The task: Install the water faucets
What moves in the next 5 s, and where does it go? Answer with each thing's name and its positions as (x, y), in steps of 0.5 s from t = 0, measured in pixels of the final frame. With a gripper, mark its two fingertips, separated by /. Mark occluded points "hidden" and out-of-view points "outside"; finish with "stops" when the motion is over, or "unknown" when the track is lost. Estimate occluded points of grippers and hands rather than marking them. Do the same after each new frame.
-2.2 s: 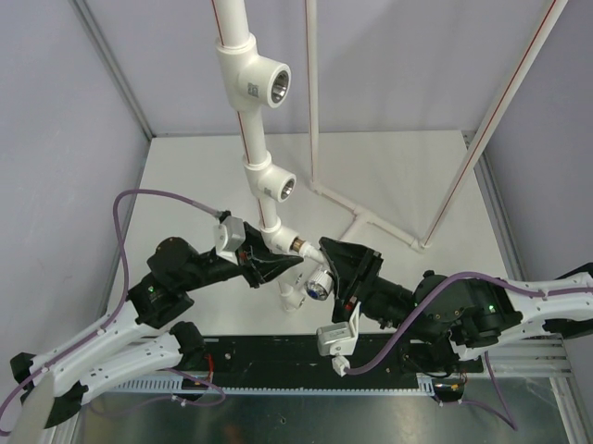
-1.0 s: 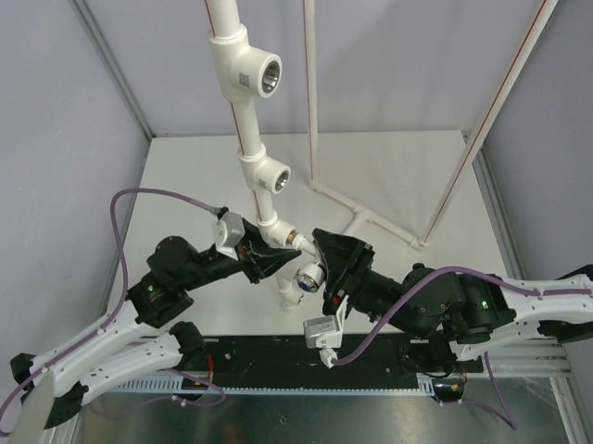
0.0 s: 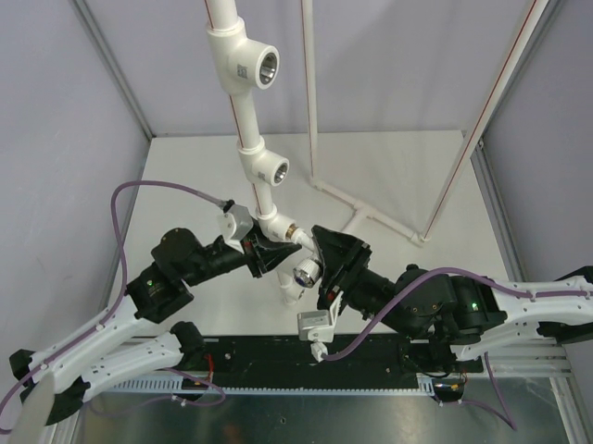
white faucet with chrome knob: (309, 256) (308, 253) (310, 250) (316, 245) (322, 240) (327, 238) (332, 238) (334, 240) stops
white pipe frame with threaded sockets: (305, 136) (305, 136) (305, 136) (304, 136) (303, 136) (304, 137) (308, 138) (314, 139) (320, 141) stops
robot's left gripper: (299, 236)/(304, 245) (300, 236)/(305, 246) (299, 235)/(304, 244) (298, 235)/(303, 243) (301, 235)/(306, 244) (303, 237)/(307, 246) (303, 238)/(308, 247) (307, 242)/(311, 251) stops
robot's right gripper: (309, 237)/(308, 229) (307, 243)/(309, 234) (301, 247)/(306, 236) (295, 252)/(302, 241) (295, 253)/(302, 246) (297, 252)/(301, 252) (303, 250)/(304, 253) (309, 255)/(309, 259) (310, 255)/(310, 258) (311, 250)/(309, 255) (316, 259)/(316, 260)

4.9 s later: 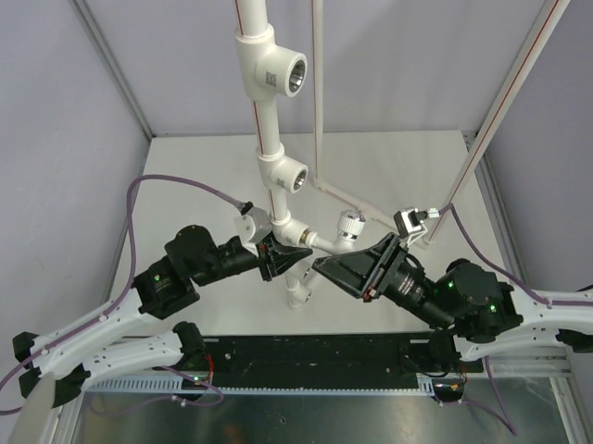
white faucet with chrome knob: (338, 239) (336, 245) (335, 254) (337, 278) (344, 270) (337, 278) (335, 298) (332, 306) (333, 293) (328, 293) (323, 292)
robot's left gripper: (310, 241)/(314, 250) (311, 241)/(315, 251) (311, 241)/(315, 251) (312, 245)/(316, 255) (314, 252)/(317, 262) (314, 252)/(317, 263) (312, 248)/(315, 259) (313, 243)/(316, 252) stops
robot's right gripper: (315, 259)/(315, 261) (321, 256)/(324, 251) (324, 263)/(328, 253) (329, 270)/(333, 262) (343, 247)/(348, 239) (334, 260)/(337, 252) (339, 285)/(341, 277) (329, 298)/(330, 291) (332, 285)/(335, 277) (329, 287)/(331, 279) (324, 284)/(326, 277)

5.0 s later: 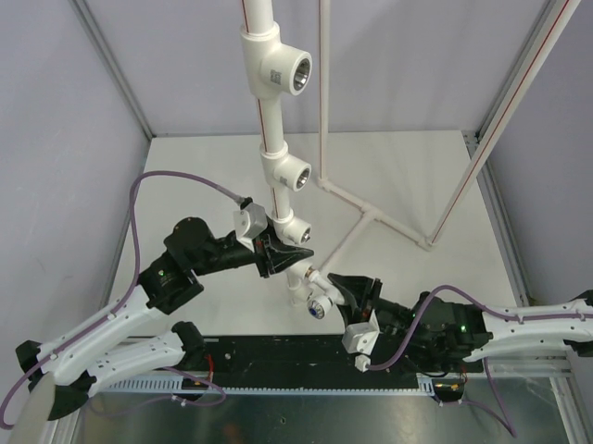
white faucet with chrome knob: (323, 292) (323, 292) (317, 291) (316, 288) (315, 285) (314, 283) (313, 280) (316, 277) (319, 274) (323, 271) (325, 270)
white pipe frame with threaded sockets: (327, 139) (327, 138) (326, 136) (325, 135) (323, 133) stops
robot's left gripper: (312, 241)/(315, 251) (312, 240)/(315, 250) (311, 238)/(314, 247) (310, 235)/(313, 245) (308, 232)/(312, 241) (305, 229)/(310, 238) stops
robot's right gripper: (324, 284)/(326, 277) (328, 277)/(330, 270) (324, 279)/(324, 273) (322, 278)/(322, 271) (316, 278)/(319, 271) (310, 280)/(314, 272) (301, 282)/(307, 274) (298, 283)/(304, 277) (299, 283)/(304, 279) (300, 281)/(303, 279) (302, 277)/(302, 278)

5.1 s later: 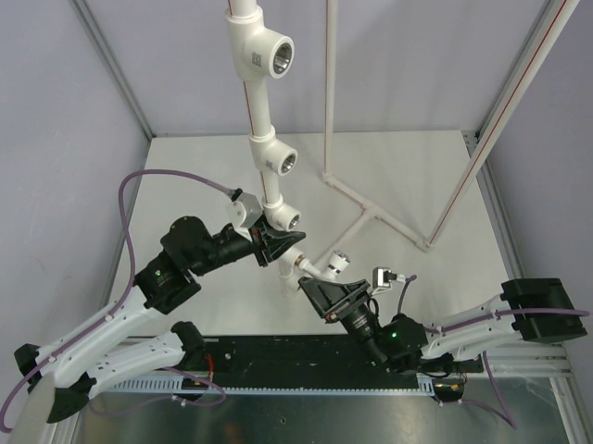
white faucet with chrome knob: (325, 270) (325, 273) (326, 278) (343, 283) (346, 294) (329, 311) (318, 316) (314, 316) (319, 313) (322, 311) (326, 309)
white pipe frame with threaded sockets: (320, 130) (320, 131) (322, 132) (323, 136) (324, 139) stops
robot's left gripper: (303, 226)/(307, 235) (301, 224)/(306, 233) (305, 228)/(309, 237) (307, 234)/(311, 244) (291, 245)/(301, 279) (284, 285)/(284, 303) (300, 315)/(296, 331) (303, 313)/(299, 330) (306, 312)/(298, 337) (304, 320)/(303, 323) (306, 312)/(305, 319)
robot's right gripper: (302, 276)/(301, 278) (297, 272)/(294, 275) (294, 277)/(290, 282) (311, 295)/(310, 297) (335, 299)/(338, 296) (317, 329)/(320, 321) (299, 334)/(300, 325) (297, 338)/(299, 329) (301, 334)/(302, 325) (301, 335)/(303, 326) (322, 334)/(327, 298)

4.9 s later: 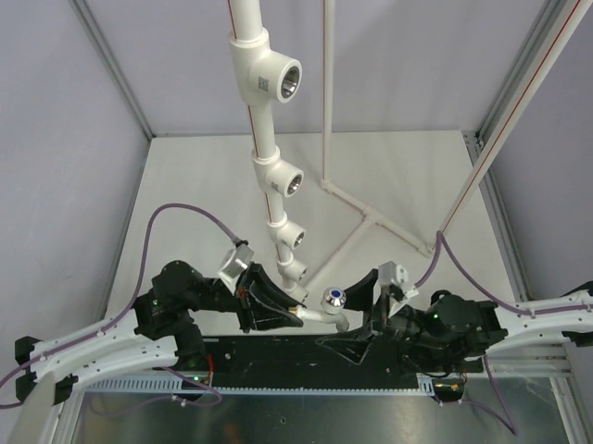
white faucet with chrome knob: (325, 309) (331, 310) (330, 310) (329, 310) (331, 308) (346, 300) (358, 293) (356, 293) (350, 295) (348, 302) (339, 304)
robot's left gripper: (306, 313)/(304, 319) (311, 314)/(310, 320) (312, 315)/(310, 322) (312, 317)/(310, 325) (311, 296)/(303, 330) (273, 268)/(281, 296) (263, 235)/(281, 259) (279, 235)/(291, 268) (287, 230)/(301, 261) (299, 239)/(304, 249) (304, 235)/(307, 244)
robot's right gripper: (316, 338)/(321, 302) (320, 325)/(325, 296) (312, 324)/(315, 307) (307, 325)/(309, 308) (313, 320)/(316, 304) (345, 304)/(350, 288) (341, 293)/(348, 277) (341, 287)/(349, 271) (332, 291)/(339, 275) (332, 300)/(337, 284) (327, 299)/(331, 285)

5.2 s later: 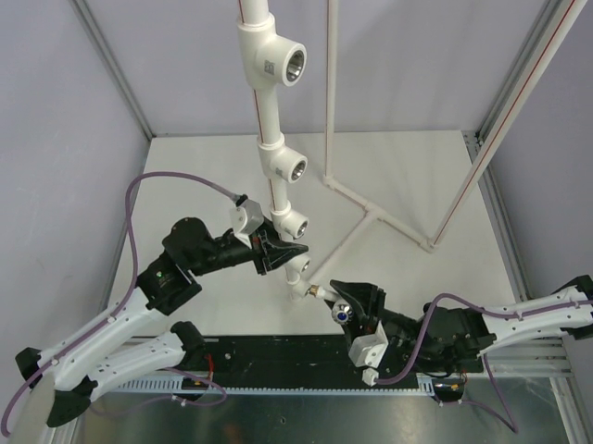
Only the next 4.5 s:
white faucet with chrome knob: (335, 304) (340, 299) (345, 293) (339, 290) (334, 286) (330, 284) (326, 282) (320, 279) (314, 276) (311, 273)
white pipe frame with threaded sockets: (327, 135) (328, 135) (328, 135) (329, 135) (330, 134) (330, 134) (330, 133) (327, 129) (325, 125) (325, 123)
robot's left gripper: (304, 235)/(307, 244) (304, 235)/(307, 244) (304, 235)/(308, 243) (306, 234)/(309, 242) (306, 234)/(309, 242) (306, 234)/(309, 242) (307, 233)/(310, 242) (306, 231)/(310, 239) (304, 224)/(308, 232) (303, 219)/(308, 227)
robot's right gripper: (325, 297)/(329, 284) (332, 286)/(338, 276) (335, 282)/(338, 274) (320, 285)/(323, 275) (327, 275)/(332, 265) (324, 273)/(330, 262) (320, 274)/(325, 263) (315, 271)/(320, 261) (311, 266)/(312, 257) (310, 264)/(312, 256)

